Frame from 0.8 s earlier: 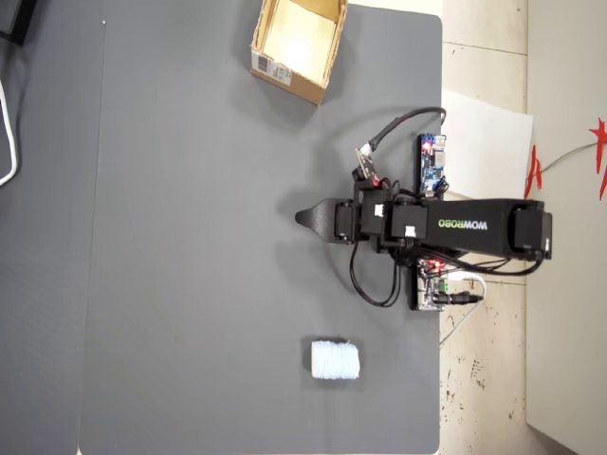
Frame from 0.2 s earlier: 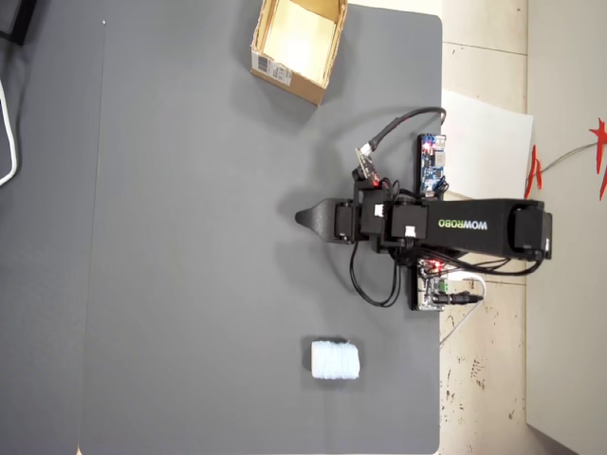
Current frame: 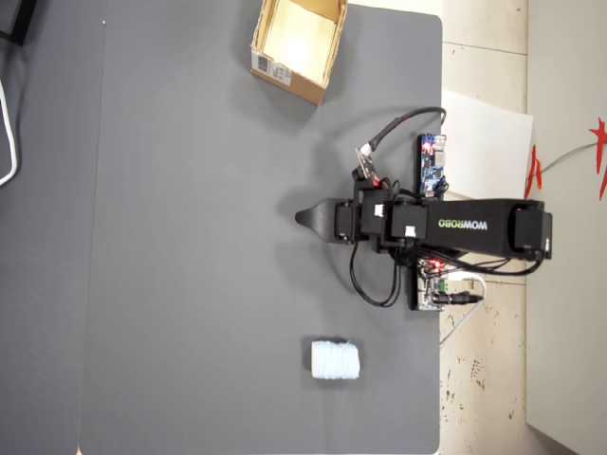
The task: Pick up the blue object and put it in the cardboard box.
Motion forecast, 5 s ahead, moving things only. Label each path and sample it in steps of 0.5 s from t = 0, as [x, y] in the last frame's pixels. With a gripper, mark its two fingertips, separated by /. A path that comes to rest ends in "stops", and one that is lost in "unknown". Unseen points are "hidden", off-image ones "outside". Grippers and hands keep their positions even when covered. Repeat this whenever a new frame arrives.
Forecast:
light blue yarn spool: [335, 360] [335, 360] [335, 360] [335, 360] [335, 360] [335, 360] [335, 360] [328, 352] [315, 337] [303, 323] [285, 264]
black robot gripper: [296, 218]/[299, 218] [296, 218]/[299, 218] [296, 218]/[299, 218] [297, 223]/[299, 223] [303, 249]/[305, 243] [318, 306]/[318, 283] [333, 363]/[331, 323] [330, 376]/[330, 333] [314, 359]/[318, 323] [297, 342]/[306, 312] [272, 274]/[287, 260]

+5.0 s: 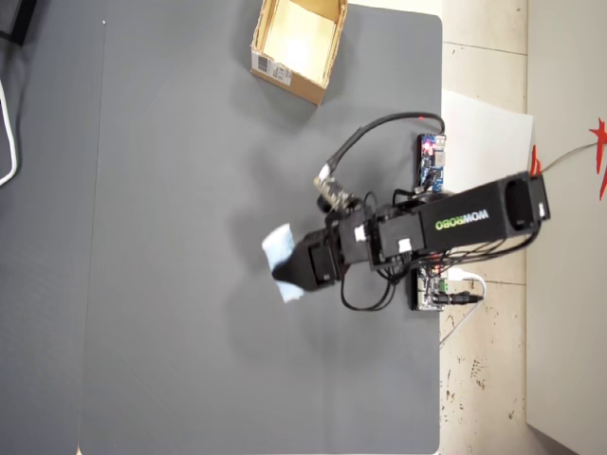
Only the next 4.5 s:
light blue yarn spool: [285, 264] [284, 185] [315, 74] [308, 31] [300, 38] [291, 44] [286, 47] stops
black robot gripper: [272, 274]/[287, 260] [272, 182]/[287, 187] [310, 54]/[317, 83] [303, 11]/[309, 45] [293, 78]/[298, 99] [282, 145]/[287, 153] [282, 199]/[287, 199] [293, 220]/[297, 220] stops

